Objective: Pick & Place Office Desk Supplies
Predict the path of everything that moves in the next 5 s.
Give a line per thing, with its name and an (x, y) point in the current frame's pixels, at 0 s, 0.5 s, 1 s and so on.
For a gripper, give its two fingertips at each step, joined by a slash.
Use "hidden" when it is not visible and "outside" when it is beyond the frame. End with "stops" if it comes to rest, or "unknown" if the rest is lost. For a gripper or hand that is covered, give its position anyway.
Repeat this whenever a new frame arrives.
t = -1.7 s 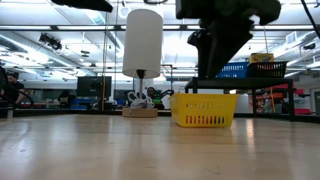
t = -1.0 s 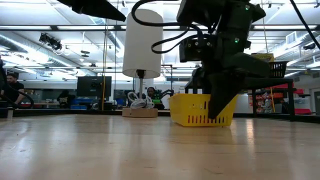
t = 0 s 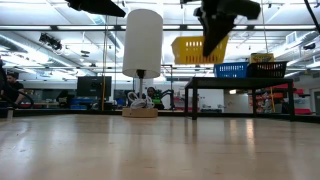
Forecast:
yellow plastic basket: (199, 50) (196, 49) (195, 54) (199, 65) (201, 72) stops
robot's left gripper: (124, 16)/(124, 16) (124, 15)/(124, 15) (125, 14)/(125, 14) (125, 14)/(125, 14) (125, 14)/(125, 14) (125, 14)/(125, 14) (125, 14)/(125, 14) (130, 1)/(130, 1) outside outside outside
robot's right gripper: (204, 57)/(204, 57) (200, 42)/(200, 42) (195, 51)/(195, 51) (202, 68)/(202, 68) (205, 74)/(205, 74) (205, 75)/(205, 75) (201, 70)/(200, 70) (196, 14)/(195, 21) outside outside outside

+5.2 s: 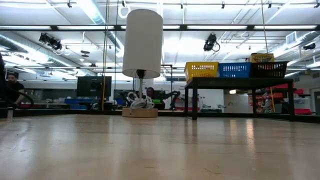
robot's left gripper: outside outside (82, 23)/(80, 22) (74, 27)/(72, 25) (82, 34)/(80, 33) (94, 44)/(93, 44) (100, 53)/(100, 53) stops
robot's right gripper: outside outside outside outside outside (266, 38)/(251, 42) (245, 52)/(237, 55) (245, 57)/(237, 60) stops

